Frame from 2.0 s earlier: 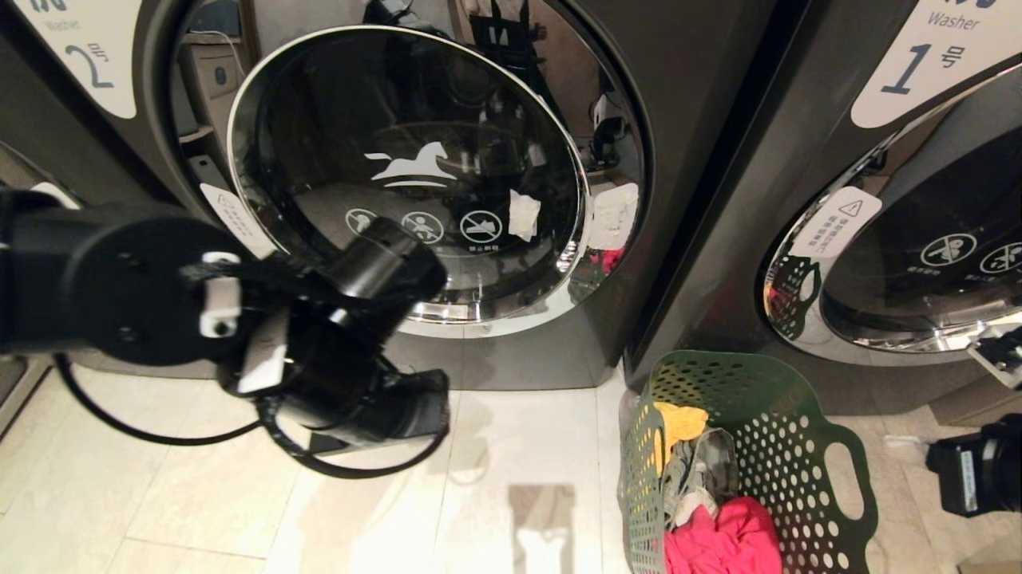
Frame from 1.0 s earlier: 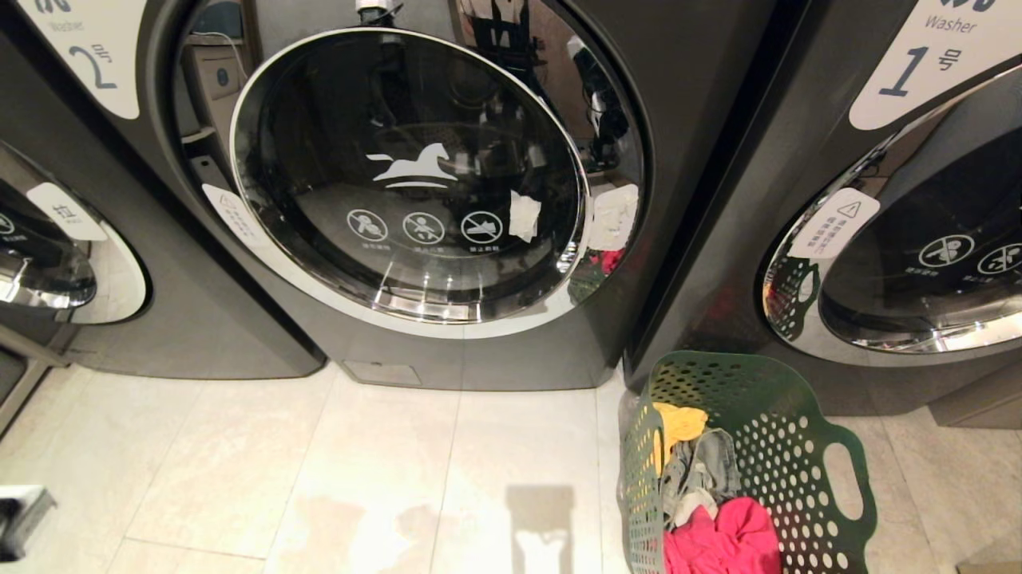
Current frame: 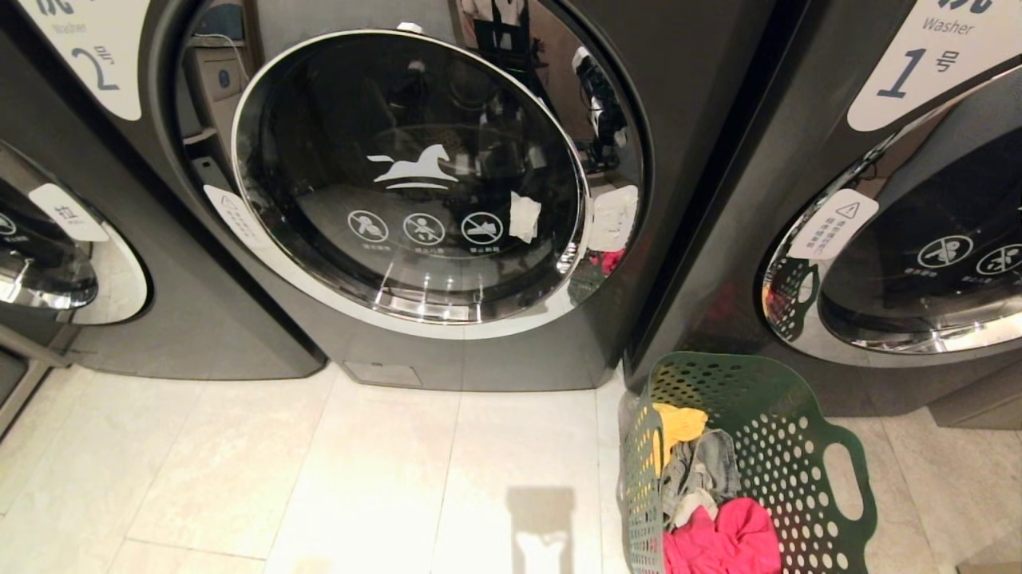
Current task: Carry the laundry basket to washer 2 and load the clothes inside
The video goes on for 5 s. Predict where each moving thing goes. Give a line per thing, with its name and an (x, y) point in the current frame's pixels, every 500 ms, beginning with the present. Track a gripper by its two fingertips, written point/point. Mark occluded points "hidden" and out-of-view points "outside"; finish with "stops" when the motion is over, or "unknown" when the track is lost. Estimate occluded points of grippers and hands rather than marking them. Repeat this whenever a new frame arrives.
round glass door of washer 2: (410, 158) (410, 158) (410, 158) (410, 158) (413, 162) (422, 183) (437, 220) (447, 249) (452, 264) (453, 268) (428, 269)

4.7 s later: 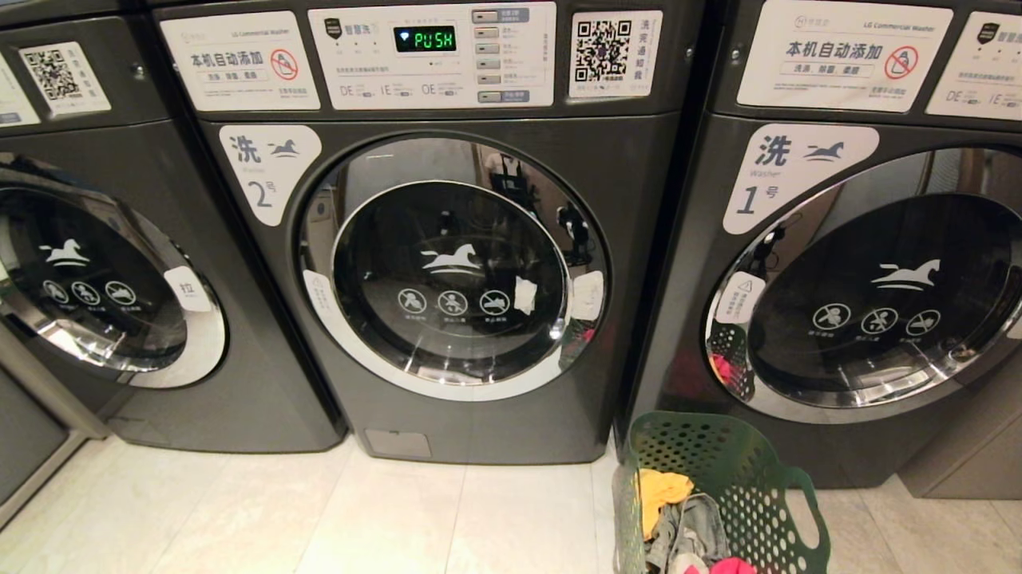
round glass door of washer 2: (453, 268) (406, 271) (352, 270) (298, 271) (264, 271) stops
robot's left gripper: outside outside outside outside outside outside outside (41, 408)/(44, 407) (184, 369)/(201, 357) (222, 337)/(259, 323) (241, 305)/(283, 313)

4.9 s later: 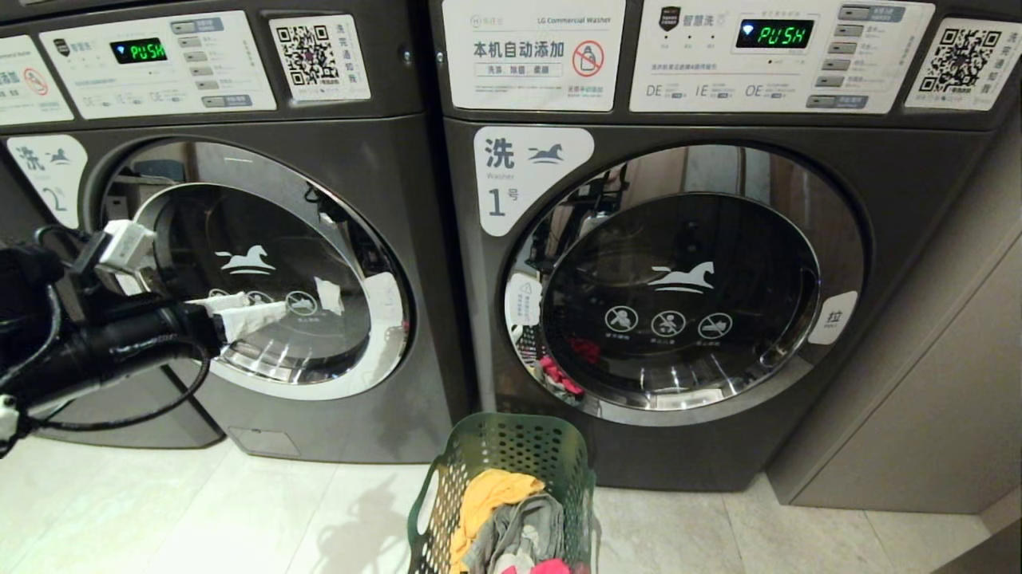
robot's left gripper: (241, 304)/(283, 312) (259, 329)/(297, 339) (288, 322)/(317, 335) (315, 304)/(336, 321) (335, 294)/(355, 312) (350, 295)/(370, 311) (367, 293)/(387, 309) (378, 292)/(397, 309) (380, 294)/(397, 312) (379, 297)/(392, 318) (383, 302)/(392, 327)

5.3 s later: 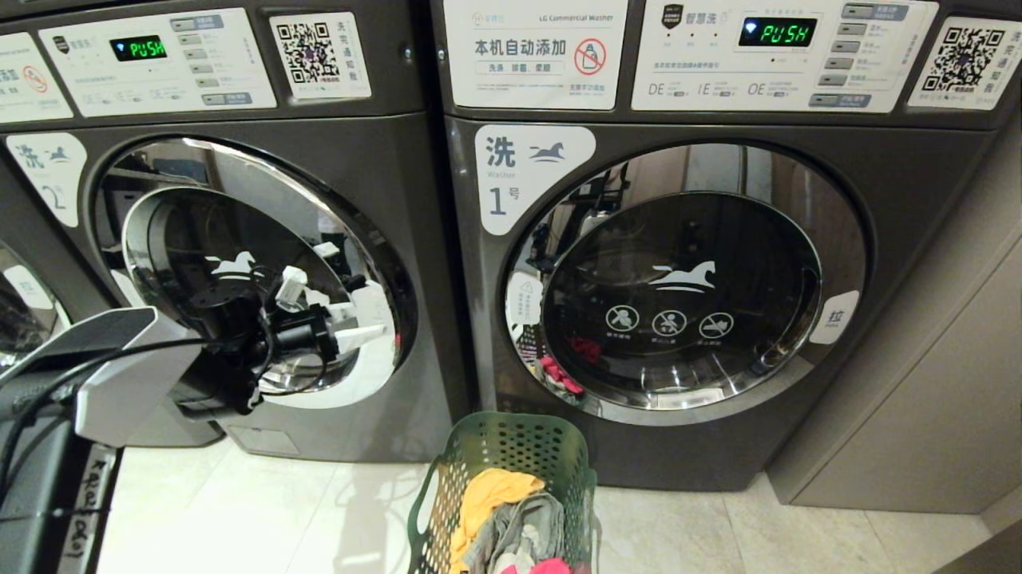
round glass door of washer 2: (244, 274) (234, 283) (228, 289) (184, 332) (140, 374) (98, 414) (75, 407) (52, 400) (31, 394) (18, 386) (13, 372)
robot's left gripper: (376, 310)/(385, 335) (303, 318)/(315, 338) (214, 312)/(231, 329) (35, 177)/(71, 199) (14, 163)/(17, 163) (68, 217)/(72, 216) outside outside outside outside (95, 312)/(99, 311)

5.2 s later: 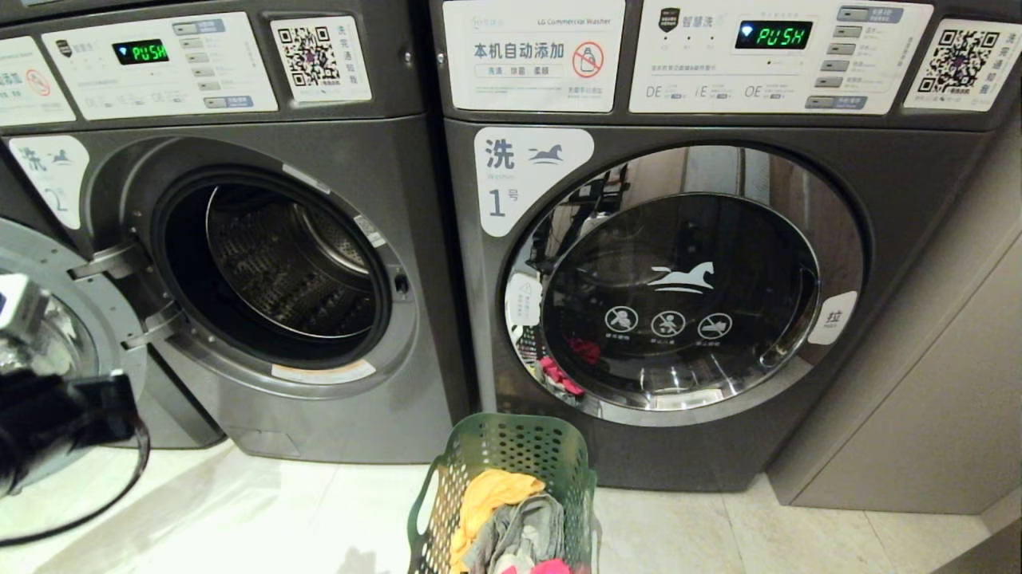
round glass door of washer 2: (13, 364) (20, 344) (19, 348) (18, 349) (20, 347) (24, 345) (42, 345) (68, 342) (99, 342) (133, 343) (164, 346)
robot's left gripper: (116, 381)/(120, 381) outside outside stops

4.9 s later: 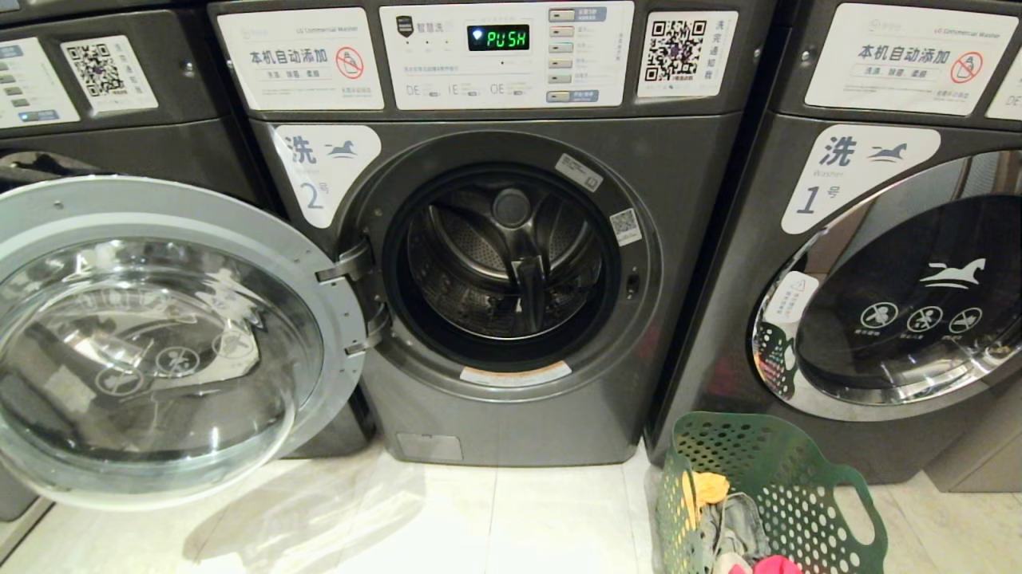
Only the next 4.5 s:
round glass door of washer 2: (166, 343) (153, 365) (140, 395) (133, 395) (119, 391) (105, 394) (91, 397) stops

